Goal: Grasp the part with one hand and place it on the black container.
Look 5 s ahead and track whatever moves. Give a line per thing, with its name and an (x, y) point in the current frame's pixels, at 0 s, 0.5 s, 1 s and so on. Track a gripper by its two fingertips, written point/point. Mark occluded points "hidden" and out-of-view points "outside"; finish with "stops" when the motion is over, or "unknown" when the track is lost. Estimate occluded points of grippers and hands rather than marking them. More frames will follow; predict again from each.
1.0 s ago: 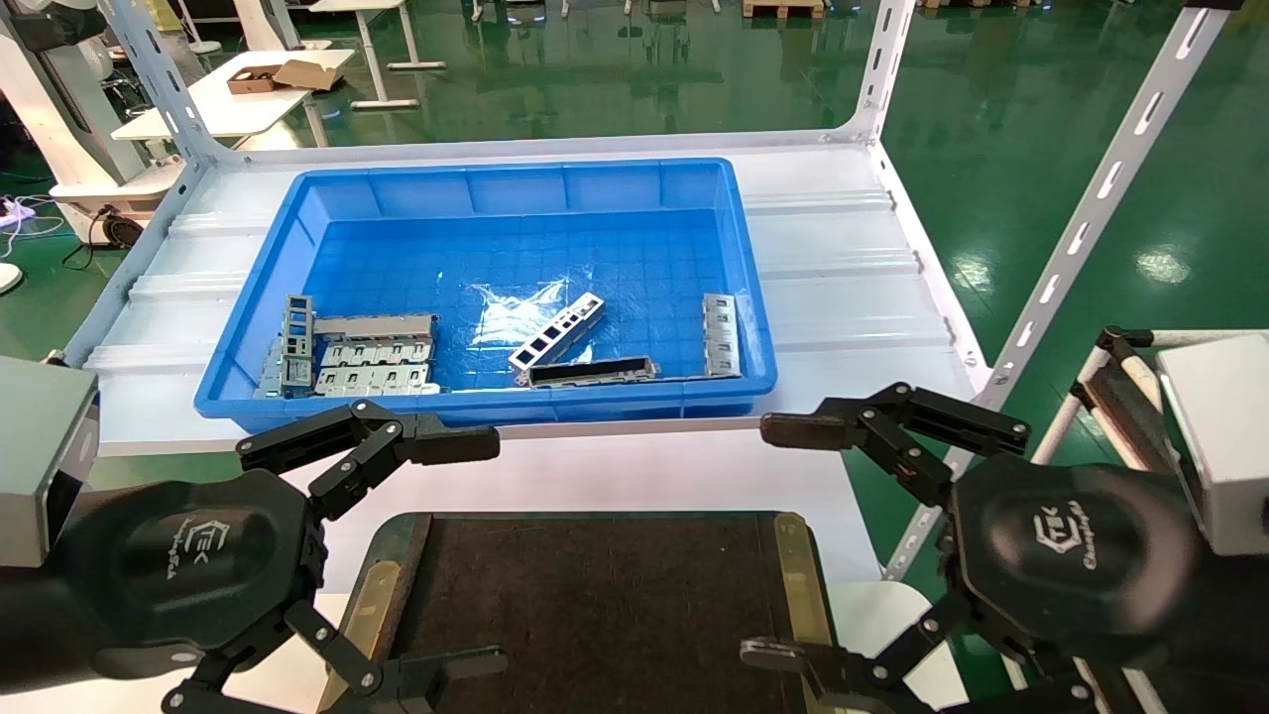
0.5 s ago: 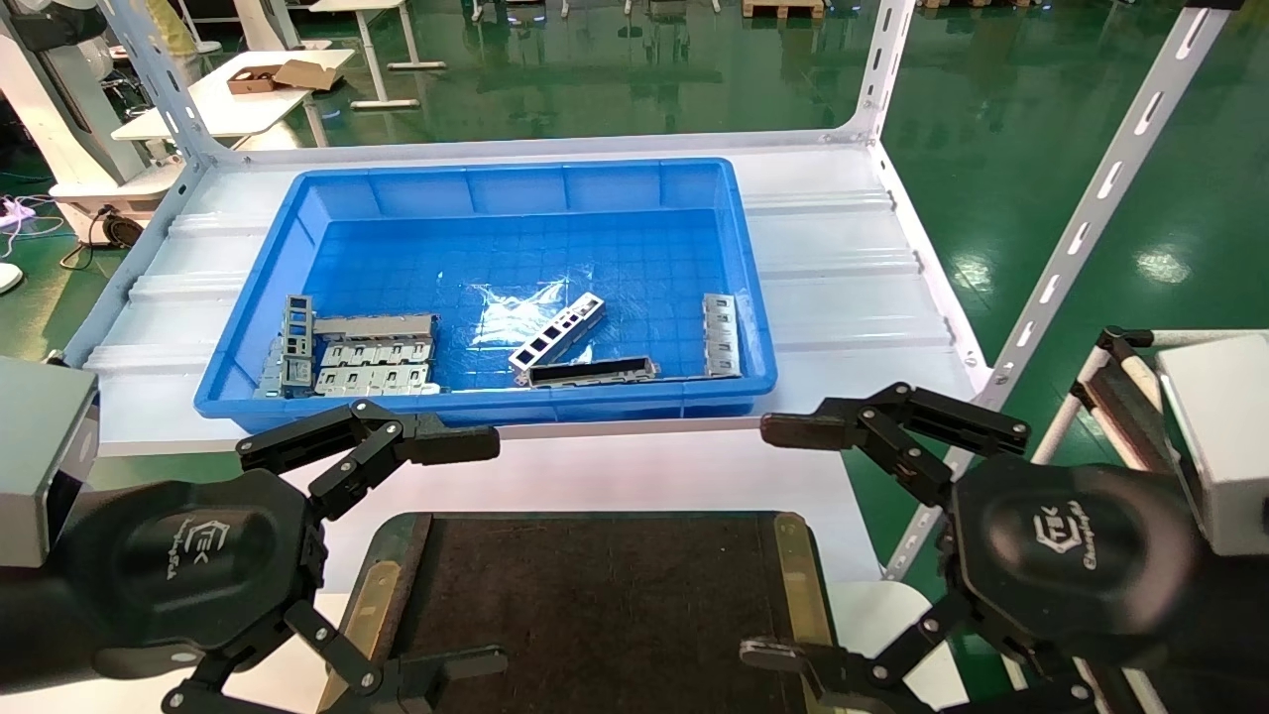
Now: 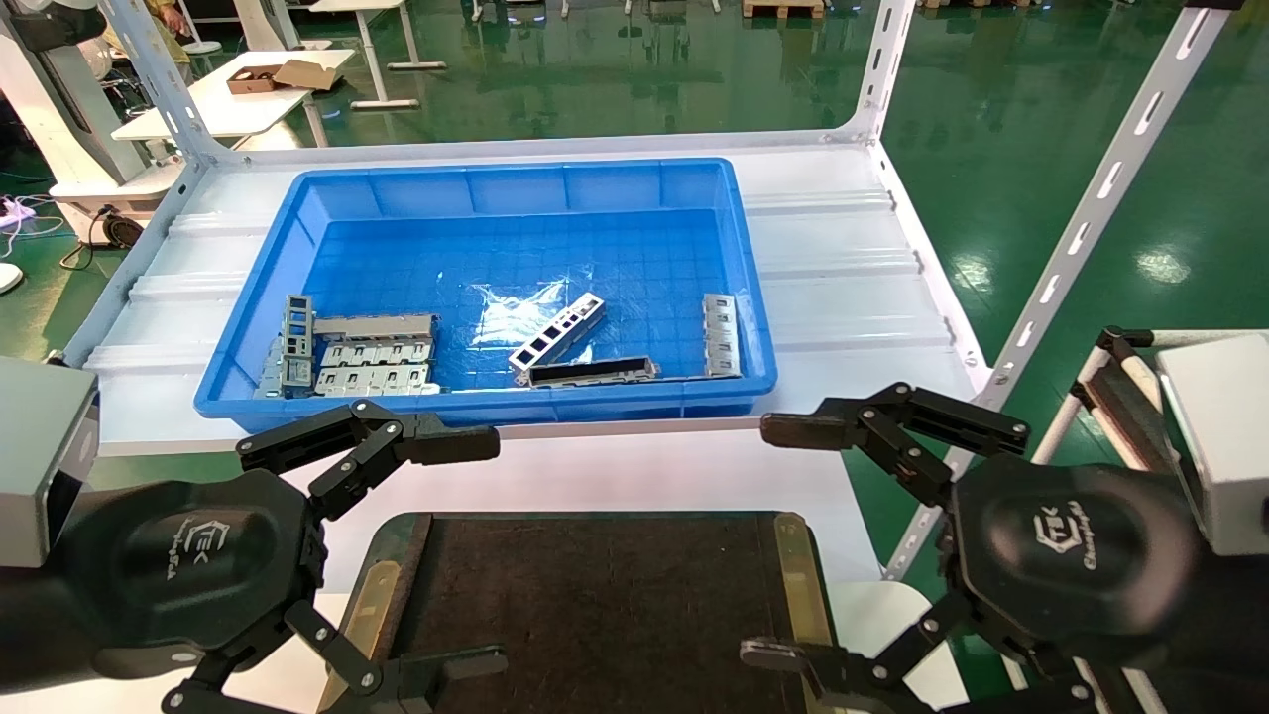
robot's left gripper: (425, 634)/(435, 452) (425, 634)/(435, 452) (427, 620)/(435, 443) (492, 490)/(478, 364) (579, 375)/(552, 286) (627, 303)/(588, 236) (600, 282)/(550, 235) (586, 317)/(536, 272) (583, 333)/(535, 292) (582, 335)/(543, 302) (577, 324)/(558, 309)
robot's right gripper: (770, 623)/(779, 451) (770, 623)/(779, 451) (771, 623)/(779, 451) (771, 622)/(779, 451) (771, 622)/(779, 451) (771, 622)/(779, 451) (771, 622)/(779, 451) (771, 622)/(779, 451) (769, 619)/(778, 452) (755, 595)/(763, 467) (742, 555)/(747, 497)

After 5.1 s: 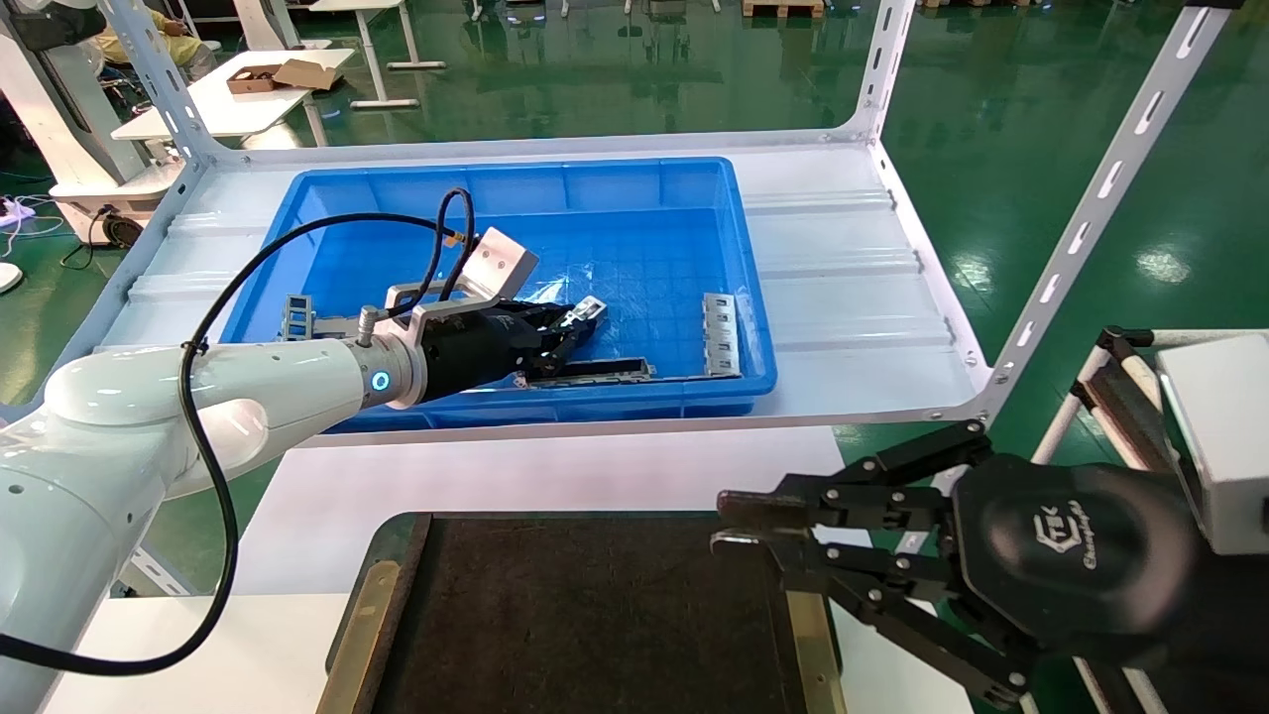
perforated silver metal bracket: (561, 335) (565, 284) (602, 315) (617, 494) (638, 676) (617, 621) (605, 583) (593, 585) (591, 599) (602, 599) (612, 599)
robot's left gripper: (576, 321)/(561, 308) (577, 270)/(565, 262) (612, 271)/(603, 259) (609, 455)/(605, 436) (635, 639)/(630, 622) (631, 604)/(621, 598) (607, 563)/(596, 563) (595, 564)/(584, 565) (590, 580)/(579, 582) (600, 580)/(585, 582) (626, 579)/(595, 570)

